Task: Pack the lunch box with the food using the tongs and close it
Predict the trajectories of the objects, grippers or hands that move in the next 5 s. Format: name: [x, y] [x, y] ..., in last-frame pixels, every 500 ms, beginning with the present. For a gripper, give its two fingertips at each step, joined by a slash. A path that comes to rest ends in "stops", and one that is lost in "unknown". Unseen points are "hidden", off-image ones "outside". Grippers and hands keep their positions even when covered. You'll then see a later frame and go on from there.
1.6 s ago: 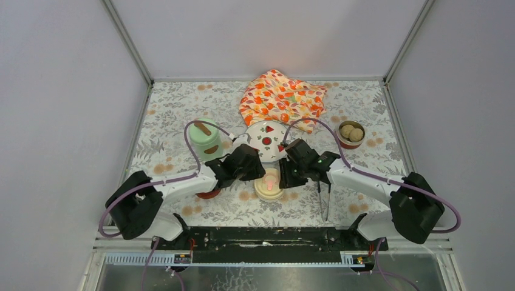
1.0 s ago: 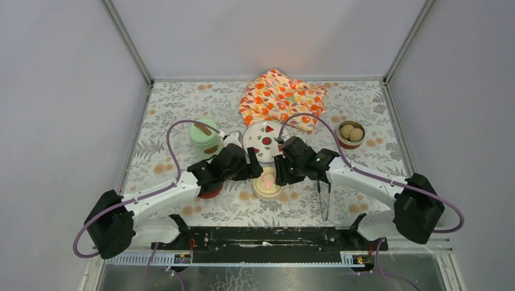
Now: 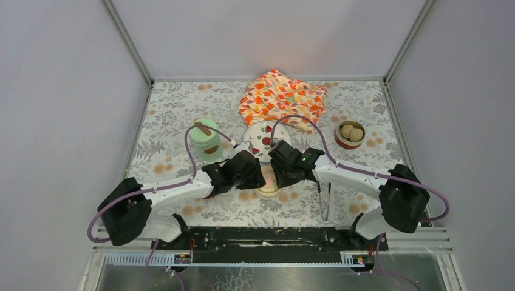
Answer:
robot's left gripper: [253, 182]/[264, 181] [250, 176]/[263, 175] [240, 173]/[258, 170] [238, 179]/[256, 175] [238, 178]/[256, 175] [239, 180]/[256, 177] [240, 180]/[256, 176] [241, 181]/[257, 178] [247, 176]/[261, 173] [250, 175]/[259, 174] [250, 167]/[258, 166]
robot's right gripper: [278, 184]/[283, 183] [277, 185]/[284, 184] [272, 176]/[274, 175] [272, 183]/[274, 182] [268, 179]/[269, 179] [267, 183]/[269, 183] [271, 177]/[273, 176] [271, 178]/[273, 177] [277, 161]/[280, 160] [277, 167]/[279, 166] [279, 179]/[282, 179]

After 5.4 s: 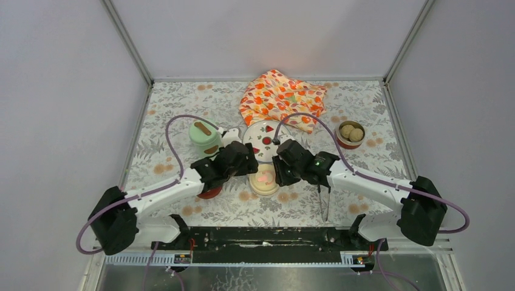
robot's left gripper: [241, 165]/[257, 162] [227, 179]/[243, 173] [229, 180]/[244, 174] [231, 181]/[245, 176] [241, 180]/[253, 177] [248, 179]/[254, 177] [249, 166]/[254, 165] [234, 162]/[248, 159] [235, 177]/[249, 174] [242, 176]/[250, 175] [247, 165]/[250, 165]
robot's right gripper: [276, 180]/[282, 178] [262, 180]/[264, 179] [255, 182]/[255, 182] [254, 182]/[255, 182] [272, 162]/[277, 160] [273, 168]/[275, 167] [275, 179]/[278, 179] [273, 180]/[281, 178] [271, 164]/[278, 162] [270, 164]/[272, 163] [274, 175]/[276, 175]

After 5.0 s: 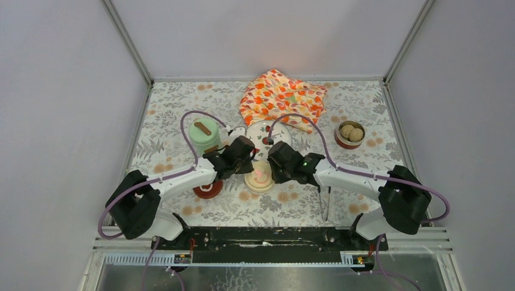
robot's left gripper: [247, 165]/[250, 164] [236, 163]/[248, 162] [241, 170]/[244, 170] [250, 168]/[250, 168] [249, 176]/[249, 176] stops
robot's right gripper: [273, 177]/[275, 176] [270, 179]/[278, 176] [281, 178]/[295, 174] [284, 175]/[304, 171] [286, 174]/[306, 169] [286, 174]/[306, 169] [286, 174]/[306, 169] [279, 174]/[297, 169] [270, 171]/[280, 170] [270, 169]/[273, 169] [269, 169]/[272, 168]

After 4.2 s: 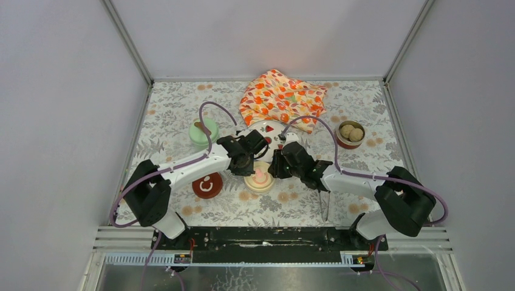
cream container with pink-marked lid: [259, 177] [259, 177] [259, 177] [258, 178] [258, 177] [257, 177] [248, 175] [258, 172] [263, 173] [264, 173] [259, 173]
robot's left gripper: [245, 174]/[245, 174] [246, 174]/[247, 174] [247, 176]/[247, 176] [244, 173]/[246, 173] [231, 167]/[247, 166] [232, 176]/[244, 175] [233, 167]/[235, 167] [229, 164]/[233, 164] [237, 166]/[256, 166] [240, 176]/[253, 176] [243, 165]/[249, 164]
robot's right gripper: [269, 170]/[274, 169] [270, 169]/[273, 168] [270, 170]/[273, 169] [282, 164]/[292, 162] [293, 162]/[308, 160] [296, 162]/[311, 160] [297, 162]/[312, 161] [297, 162]/[312, 161] [291, 165]/[305, 163] [276, 166]/[284, 165] [271, 176]/[275, 176]

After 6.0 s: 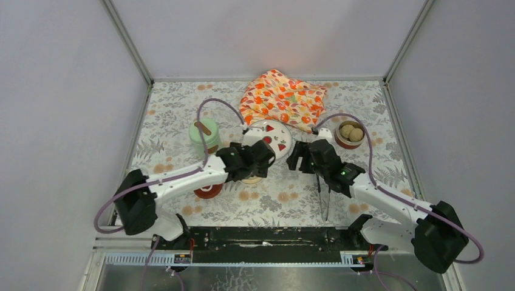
cream container with pink-marked lid: [250, 170] hidden hidden [231, 162] stops
red metal bowl with round food: [350, 134] [350, 134] [350, 134] [349, 134] [345, 131] [339, 126] [326, 132] [304, 150] [283, 168] [279, 174] [279, 174]
robot's left gripper: [238, 165]/[260, 168] [241, 168]/[262, 174] [220, 166]/[242, 169] [209, 137]/[234, 137] [179, 137]/[204, 132] [175, 135]/[200, 129] [173, 136]/[197, 129] [169, 139]/[192, 129] [175, 153]/[195, 141] [178, 162]/[197, 149] [184, 172]/[202, 158]
robot's right gripper: [287, 160]/[304, 161] [311, 153]/[332, 158] [341, 141]/[357, 153] [351, 137]/[361, 146] [351, 140]/[356, 145] [352, 138]/[352, 138] [331, 132]/[331, 132] [304, 150]/[304, 150] [297, 164]/[297, 164] [289, 165]/[295, 163] [292, 157]/[309, 153]

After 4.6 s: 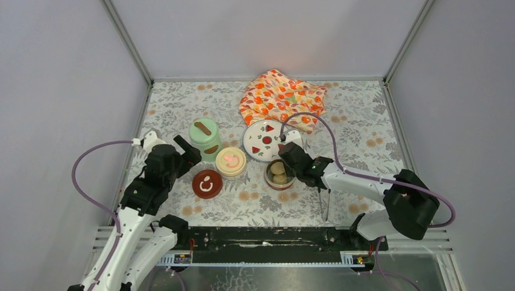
cream container with pink-marked lid: [231, 162] [231, 162] [231, 162] [236, 161] [245, 158] [250, 156] stops
dark red round lid: [208, 184] [208, 184] [208, 184] [213, 183] [223, 181] [232, 180] [240, 182] [253, 180] [271, 174] [281, 171] [282, 170]
white plate with watermelon pattern: [267, 141] [267, 141] [267, 141] [270, 139] [274, 136] stops
robot's left gripper: [179, 163]/[198, 150] [185, 173]/[203, 159] [191, 192]/[204, 179] [199, 190]/[202, 186] [211, 187]/[213, 184] [220, 189]/[221, 187] [225, 188]/[226, 187] [238, 184]/[239, 183] [256, 171]/[257, 170] [266, 171]/[266, 171] [270, 169]/[270, 169]
robot's right gripper: [289, 165]/[296, 163] [293, 157]/[311, 153] [307, 156]/[328, 156] [308, 155]/[330, 156] [309, 156]/[331, 156] [307, 156]/[329, 157] [298, 159]/[320, 157] [294, 158]/[314, 157] [298, 154]/[317, 155] [295, 159]/[314, 160] [289, 162]/[304, 162]

